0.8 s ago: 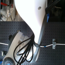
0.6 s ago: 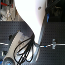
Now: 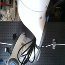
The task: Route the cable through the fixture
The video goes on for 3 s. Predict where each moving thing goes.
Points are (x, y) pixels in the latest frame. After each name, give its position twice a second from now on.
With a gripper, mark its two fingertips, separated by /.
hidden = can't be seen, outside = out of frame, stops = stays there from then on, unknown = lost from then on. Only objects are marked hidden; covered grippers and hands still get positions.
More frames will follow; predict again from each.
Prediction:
white cable: (32, 47) (32, 46) (32, 45) (32, 44) (32, 44) (32, 43) (32, 43)
robot gripper: (26, 48)/(26, 46) (25, 46)/(25, 44) (25, 44)/(25, 42) (25, 44)/(24, 42) (24, 43)/(24, 41) (24, 41)/(23, 39) (23, 40)/(22, 38)

